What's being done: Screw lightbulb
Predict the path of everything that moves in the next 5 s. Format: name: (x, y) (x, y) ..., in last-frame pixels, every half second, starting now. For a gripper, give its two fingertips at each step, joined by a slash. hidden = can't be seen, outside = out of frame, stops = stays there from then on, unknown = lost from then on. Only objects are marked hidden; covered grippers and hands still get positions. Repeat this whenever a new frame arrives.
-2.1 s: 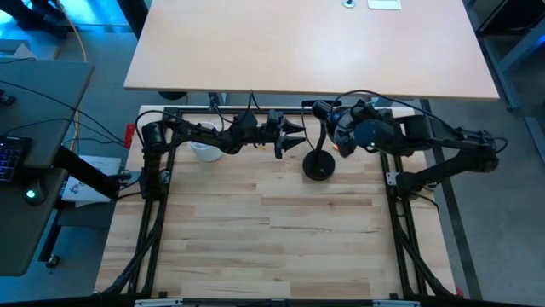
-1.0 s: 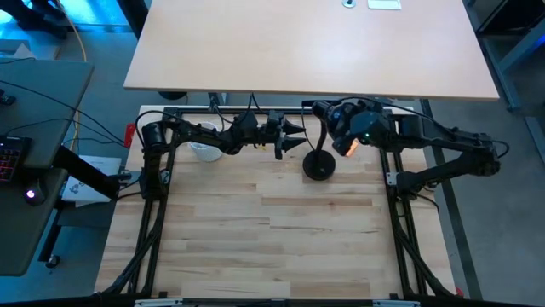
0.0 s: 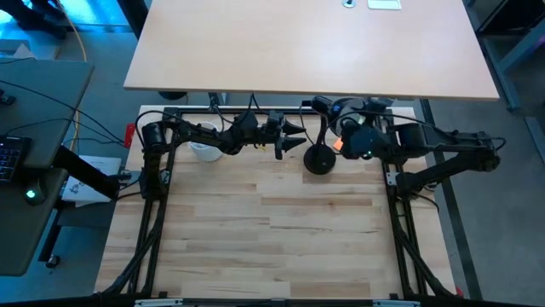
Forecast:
robot's right gripper: (342, 126)/(351, 108) (326, 130)/(340, 115) (332, 132)/(347, 119) (329, 138)/(344, 126) (323, 141)/(337, 129) (327, 123)/(344, 116) (318, 120)/(334, 110) (327, 123)/(330, 104) (326, 129)/(327, 112) (322, 122)/(338, 112) (316, 114)/(330, 103)

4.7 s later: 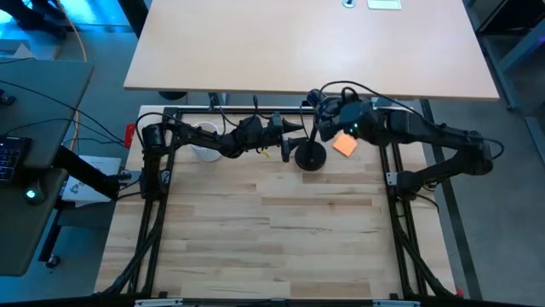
black gooseneck desk lamp: (324, 126) (324, 125) (324, 123) (324, 124) (324, 125) (323, 124) (323, 123) (323, 122) (322, 121) (320, 118) (318, 116)
white lightbulb: (336, 113) (335, 112) (336, 108) (334, 111) (333, 112) (332, 111) (332, 110) (333, 108) (331, 107) (327, 105) (325, 101)
robot's right gripper: (321, 117)/(337, 109) (321, 115)/(334, 101) (338, 108)/(336, 92) (330, 118)/(337, 100) (331, 123)/(346, 113) (316, 118)/(332, 110) (321, 115)/(333, 99) (342, 105)/(334, 92) (324, 114)/(340, 101) (313, 109)/(329, 101) (308, 104)/(323, 94)

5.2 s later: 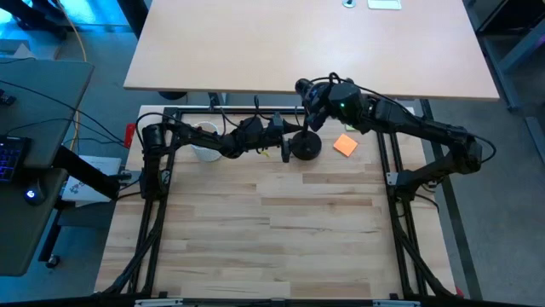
white lightbulb: (324, 100) (327, 101) (328, 101) (329, 100) (330, 99) (330, 98) (331, 98) (331, 98) stops
robot's right gripper: (307, 105)/(321, 92) (328, 103)/(323, 88) (321, 110)/(330, 94) (313, 102)/(329, 93) (314, 99)/(328, 87) (328, 100)/(328, 83) (325, 112)/(329, 94) (324, 104)/(338, 96) (317, 97)/(331, 90) (314, 100)/(327, 90) (325, 102)/(331, 87)

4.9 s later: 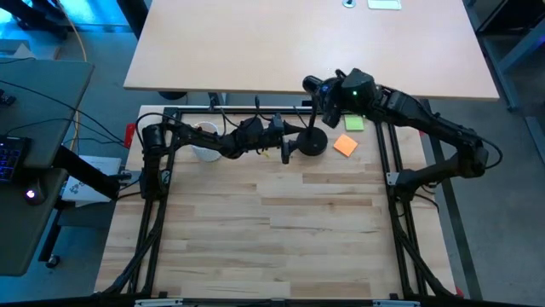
black gooseneck desk lamp: (325, 112) (328, 120) (325, 126) (320, 129) (318, 135) (318, 142) stops
white lightbulb: (336, 96) (336, 109) (333, 118) (330, 122) (328, 126) stops
robot's left gripper: (305, 129)/(308, 140) (305, 129)/(308, 140) (305, 129)/(308, 140) (301, 124)/(305, 134) (292, 121)/(297, 132) stops
robot's right gripper: (321, 100)/(330, 87) (332, 107)/(332, 93) (327, 121)/(329, 107) (322, 125)/(326, 111) (317, 136)/(325, 121) (317, 139)/(324, 122) (318, 144)/(327, 121) (325, 144)/(341, 131) (316, 133)/(330, 128) (315, 132)/(327, 123) (332, 128)/(328, 117)

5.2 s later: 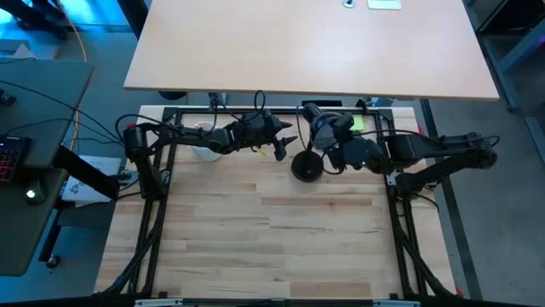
robot's right gripper: (332, 131)/(328, 121) (324, 146)/(328, 128) (318, 142)/(332, 128) (323, 134)/(339, 128) (319, 126)/(335, 119) (324, 131)/(329, 112) (334, 128)/(329, 116) (321, 142)/(334, 126) (323, 136)/(340, 128) (319, 128)/(336, 119) (324, 131)/(329, 112)

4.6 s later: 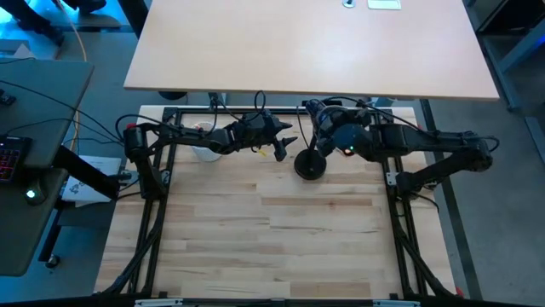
white lightbulb: (334, 124) (334, 122) (334, 120) (334, 119) (334, 118) (334, 118) (338, 123) (340, 128) (340, 128) (342, 126) (345, 125)
robot's left gripper: (292, 126)/(297, 137) (292, 126)/(297, 137) (292, 126)/(297, 137) (292, 125)/(297, 136) (292, 125)/(297, 136) (292, 125)/(297, 136) (292, 126)/(297, 137) (300, 113)/(305, 126) (305, 98)/(310, 113) (307, 111)/(310, 125) (319, 142)/(320, 157)
robot's right gripper: (319, 128)/(335, 117) (328, 130)/(329, 111) (337, 126)/(339, 109) (328, 128)/(343, 115) (321, 120)/(335, 107) (317, 121)/(329, 106) (328, 130)/(338, 117) (328, 138)/(338, 124) (328, 139)/(336, 124) (338, 138)/(335, 123) (343, 126)/(338, 115)

